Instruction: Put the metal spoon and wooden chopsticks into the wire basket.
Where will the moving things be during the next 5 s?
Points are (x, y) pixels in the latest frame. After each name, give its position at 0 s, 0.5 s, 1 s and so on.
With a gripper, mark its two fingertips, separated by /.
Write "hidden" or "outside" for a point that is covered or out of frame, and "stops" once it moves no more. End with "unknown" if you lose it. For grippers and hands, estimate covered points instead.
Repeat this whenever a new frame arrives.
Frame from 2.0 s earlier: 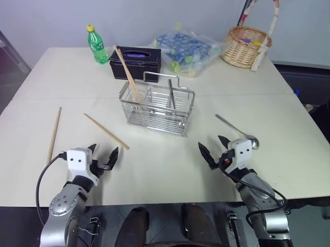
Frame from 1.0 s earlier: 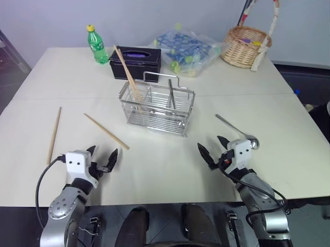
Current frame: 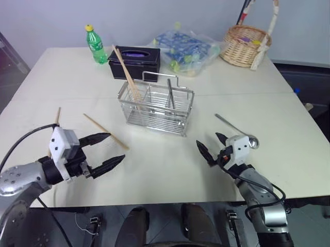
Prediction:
metal spoon: (239, 132) (239, 132) (239, 132) (239, 132) (239, 132) (239, 132) (239, 132) (238, 131) (235, 89) (202, 32) (176, 43)
left gripper: (111, 134)/(125, 155) (125, 131)/(134, 157) (130, 131)/(139, 156) (131, 125)/(141, 150) (129, 119)/(141, 144) (127, 116)/(141, 139) (127, 114)/(142, 137) (125, 113)/(140, 134) (126, 116)/(139, 138) (123, 114)/(137, 136) (121, 109)/(135, 130)
right gripper: (196, 140)/(216, 132) (199, 140)/(218, 131) (218, 136)/(235, 124) (224, 134)/(238, 123) (226, 134)/(238, 123) (227, 135)/(238, 123) (230, 133)/(238, 125) (233, 130)/(235, 128) (232, 90)/(234, 87) (196, 28)/(201, 26) (172, 46)/(176, 44)

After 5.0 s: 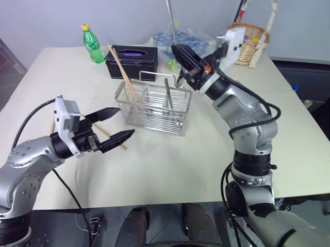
metal spoon: (176, 43) (170, 69) (177, 99) (180, 101) (183, 101) stops
left gripper: (121, 109)/(135, 130) (120, 108)/(135, 128) (117, 108)/(133, 127) (103, 107)/(121, 122) (85, 115)/(107, 122) (87, 118)/(109, 122) (76, 108)/(99, 108) (66, 109)/(92, 104) (64, 111)/(92, 102) (74, 121)/(98, 109) (86, 125)/(104, 115)
right gripper: (172, 46)/(176, 44) (163, 68)/(170, 64) (154, 71)/(176, 60) (168, 75)/(188, 59) (189, 107)/(205, 84) (200, 135)/(214, 110) (204, 154)/(211, 122) (204, 147)/(211, 118) (205, 147)/(213, 119) (203, 148)/(212, 121) (200, 148)/(209, 121)

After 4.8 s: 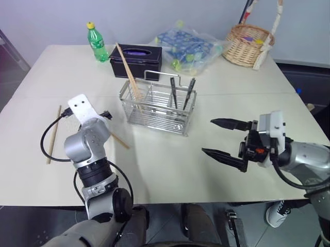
wooden chopstick: (107, 131) (105, 132) (104, 133) (98, 138) (84, 131) (88, 57) (113, 41) (131, 46) (139, 68) (143, 82) (147, 86)
left gripper: (85, 125)/(106, 113) (89, 126)/(101, 119) (94, 127)/(97, 125) (93, 132)/(95, 130) (78, 125)/(80, 123) (85, 44)/(88, 45) (110, 27)/(113, 28) (129, 38)/(133, 39) (134, 48)/(143, 53) (104, 39)/(121, 40) (55, 20)/(77, 12)
right gripper: (202, 149)/(210, 121) (198, 148)/(207, 120) (195, 146)/(204, 119) (195, 145)/(205, 118) (196, 145)/(205, 118) (199, 134)/(211, 110) (199, 130)/(213, 108) (198, 129)/(213, 107) (197, 127)/(213, 105) (194, 134)/(207, 109) (190, 146)/(199, 116)

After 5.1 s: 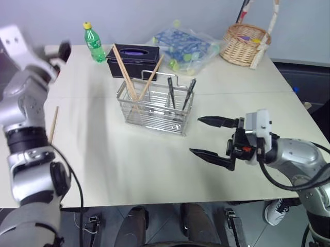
wooden chopstick: (54, 135) (54, 135) (54, 135) (55, 127) (61, 87) (67, 46) (84, 14) (110, 29) (133, 48) (136, 58) (140, 69)
left gripper: (41, 47)/(67, 42) (38, 82)/(63, 79) (34, 117)/(59, 115) (36, 129)/(58, 129) (49, 86)/(65, 86) (62, 43)/(71, 43) (82, 8)/(86, 7) (108, 25)/(112, 26) (132, 49)/(135, 50) (127, 53)/(135, 58) (122, 58)/(135, 66)
right gripper: (189, 149)/(197, 119) (188, 148)/(196, 117) (188, 146)/(195, 116) (187, 144)/(195, 115) (188, 143)/(196, 114) (188, 143)/(198, 114) (190, 140)/(201, 112) (190, 135)/(203, 110) (191, 130)/(206, 107) (192, 128)/(207, 105) (194, 127)/(208, 104)

